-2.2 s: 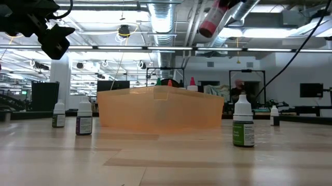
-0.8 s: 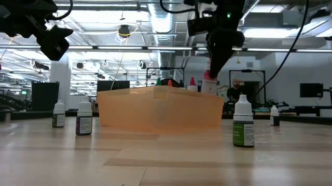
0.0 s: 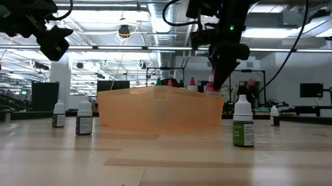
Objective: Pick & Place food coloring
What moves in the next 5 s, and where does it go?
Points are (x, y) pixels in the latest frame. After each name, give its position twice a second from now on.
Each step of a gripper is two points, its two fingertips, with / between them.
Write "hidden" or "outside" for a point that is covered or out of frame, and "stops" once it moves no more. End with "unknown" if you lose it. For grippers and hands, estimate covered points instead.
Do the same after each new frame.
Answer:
pink-capped food coloring bottle: (213, 99) (207, 99) (203, 99) stops
robot's left gripper: (72, 30)/(57, 9) (72, 30)/(57, 9) (72, 30)/(57, 9) (72, 30)/(57, 9) (71, 38)/(56, 17) (70, 45)/(57, 26) (73, 47)/(61, 29) stops
robot's right gripper: (216, 90)/(214, 88) (213, 89)/(211, 88) (224, 76)/(221, 75) (231, 35)/(230, 37) (247, 67)/(246, 68) (260, 59)/(258, 61) (270, 29)/(268, 33) (274, 26)/(270, 31) (261, 38)/(258, 44) (270, 61)/(269, 66) (273, 64)/(272, 70)

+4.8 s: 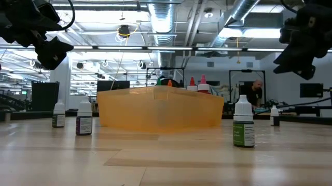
robot's right gripper: (275, 66)/(275, 72) (271, 61)/(270, 68) (278, 86)/(280, 90) (274, 99)/(279, 101) (274, 111)/(279, 111) (271, 116)/(275, 116) (272, 116)/(274, 116) (272, 116)/(273, 116) (268, 111)/(269, 111) (253, 81)/(254, 82) (227, 10)/(225, 12)

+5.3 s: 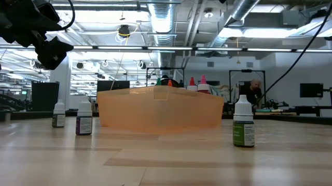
small white-capped dark bottle: hidden (188, 24) (165, 56) (169, 70) (165, 76) hidden hidden hidden hidden hidden hidden
robot's left gripper: (73, 47)/(61, 29) (73, 49)/(61, 32) (71, 60)/(59, 46) (71, 44)/(54, 29) (65, 44)/(44, 30) (57, 54)/(35, 40) (55, 59)/(33, 46) stops
robot's right gripper: outside (190, 22)/(189, 24) (165, 55)/(166, 56) (168, 69)/(170, 69) (166, 81)/(167, 81) (163, 96)/(164, 96) (165, 104)/(166, 103) (166, 108)/(168, 107) stops

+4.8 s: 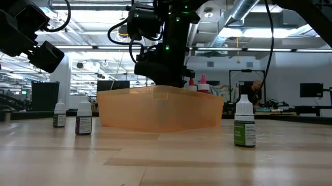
robot's left gripper: (56, 59)/(34, 46) (56, 59)/(34, 45) (54, 60)/(35, 44) (53, 63)/(40, 43) (60, 65)/(49, 47) (60, 65)/(49, 47) (60, 65)/(49, 48) (61, 65)/(51, 48) (68, 65)/(61, 50) (79, 48)/(72, 31) (88, 43)/(82, 25)
robot's right gripper: (165, 108)/(166, 107) (163, 108)/(168, 107) (163, 98)/(167, 97) (159, 62)/(162, 62) (150, 56)/(151, 56) (151, 48)/(152, 48) (167, 25)/(168, 26) (194, 8)/(194, 10) (219, 7)/(219, 10) (244, 1)/(242, 4) (272, 6)/(269, 10)

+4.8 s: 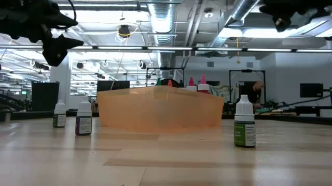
small bottle with dark green label: (59, 114) (59, 114) (59, 114) (59, 114) (59, 114) (59, 114) (59, 114) (59, 114) (59, 114) (57, 112) (81, 85)
robot's left gripper: (83, 42)/(77, 25) (94, 37)/(90, 19) (79, 49)/(83, 31) (48, 76)/(55, 65) (62, 87)/(68, 81) (62, 91)/(69, 85) (58, 107)/(65, 107) (56, 114)/(62, 116) (57, 115)/(61, 116) (59, 115)/(60, 115) (62, 91)/(63, 89)
robot's right gripper: (262, 4)/(260, 8) (275, 14)/(272, 17) (278, 16)/(275, 20) (276, 18)/(274, 22) stops

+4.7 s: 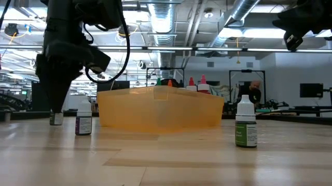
small bottle with dark green label: (57, 112) (97, 68) (137, 24) (146, 48) hidden hidden hidden hidden hidden hidden hidden
robot's left gripper: (56, 113)/(57, 113) (96, 59)/(97, 55) (139, 26)/(139, 21) (145, 69)/(145, 67) (147, 92)/(148, 92) (140, 110)/(141, 110) (141, 112)/(142, 113) (139, 112)/(141, 113) (141, 102)/(144, 102) (110, 61)/(111, 57) (88, 48)/(92, 44)

